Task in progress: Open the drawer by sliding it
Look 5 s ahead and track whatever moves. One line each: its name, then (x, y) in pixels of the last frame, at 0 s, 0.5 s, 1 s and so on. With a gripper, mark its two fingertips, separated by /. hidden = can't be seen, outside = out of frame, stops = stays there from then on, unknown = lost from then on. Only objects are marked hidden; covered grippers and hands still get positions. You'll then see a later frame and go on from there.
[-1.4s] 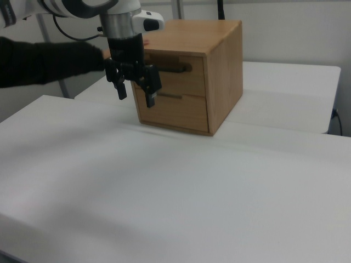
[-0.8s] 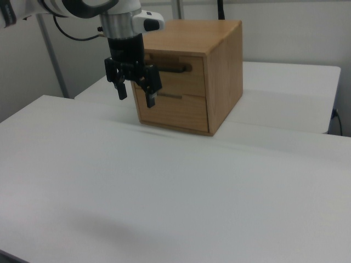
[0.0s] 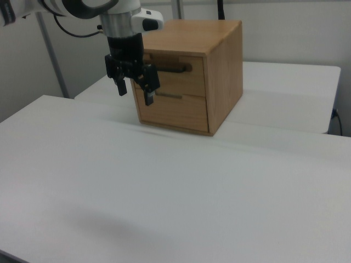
wooden drawer with black handle: (183, 61) (183, 61) (183, 61) (183, 61) (183, 61) (183, 61) (179, 66) (174, 70) (168, 77) (159, 85) (150, 94)
robot gripper: (123, 94)/(149, 104) (133, 84)/(147, 98) (139, 68)/(141, 88) (148, 57)/(144, 79) (160, 59)/(158, 77) (166, 65)/(165, 82) (161, 70)/(161, 84) (156, 75)/(156, 84) (144, 83)/(146, 90) (126, 94)/(130, 99) (107, 106)/(114, 109)

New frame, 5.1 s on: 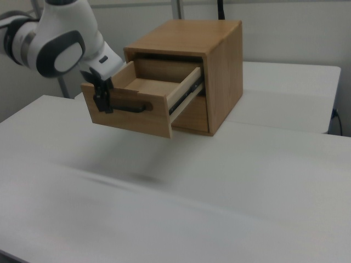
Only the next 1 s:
robot gripper: (102, 109)/(109, 112) (95, 107)/(111, 111) (89, 106)/(113, 111)

